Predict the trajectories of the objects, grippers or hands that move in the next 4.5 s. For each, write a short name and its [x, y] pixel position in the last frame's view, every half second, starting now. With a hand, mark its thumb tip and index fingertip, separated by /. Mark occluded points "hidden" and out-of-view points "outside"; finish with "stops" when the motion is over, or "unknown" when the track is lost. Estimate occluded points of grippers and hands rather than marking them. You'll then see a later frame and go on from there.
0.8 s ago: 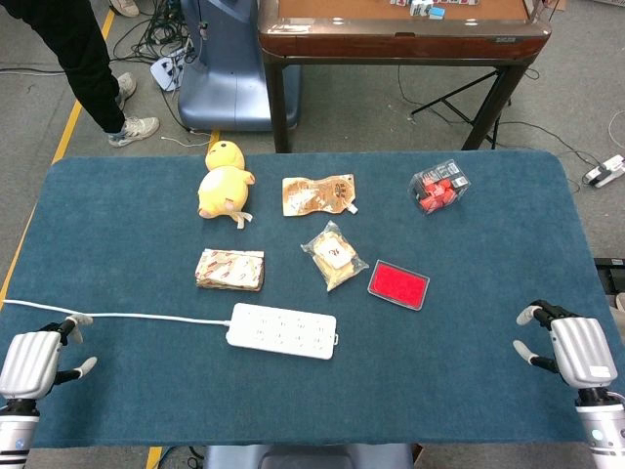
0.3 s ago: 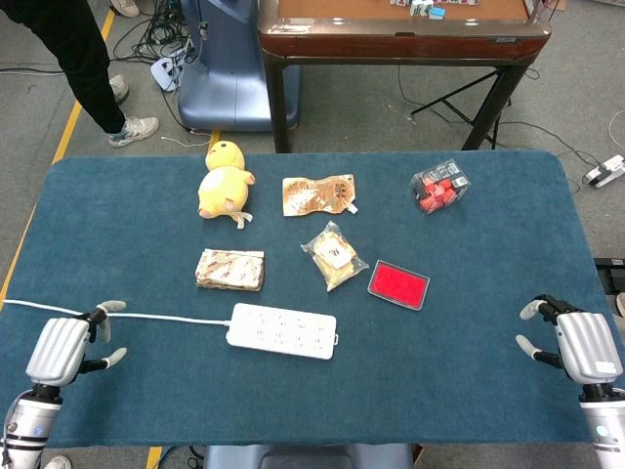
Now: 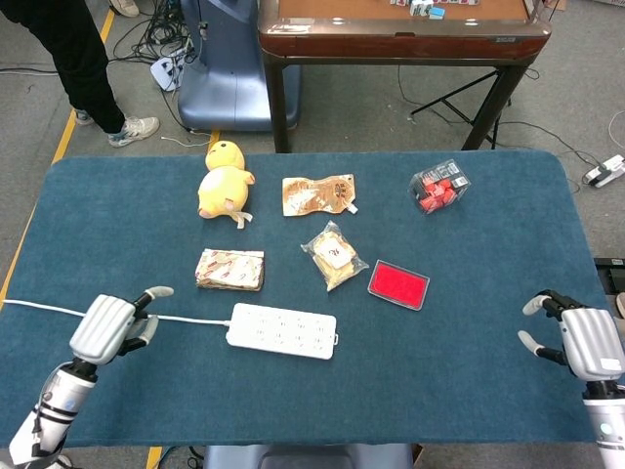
left robot hand: [155, 318]/[172, 291] [207, 325]/[234, 309] [220, 333]/[247, 317] [227, 340]/[252, 324] [224, 339]/[248, 324] [224, 339]/[246, 324] [220, 337]/[243, 321] [191, 326]/[215, 307] [126, 322]/[150, 296] [58, 334]/[76, 303]
right robot hand: [520, 333]/[524, 312] [530, 329]/[535, 309] [525, 324]/[530, 304] [520, 321]/[525, 301] [516, 323]/[521, 303] stops

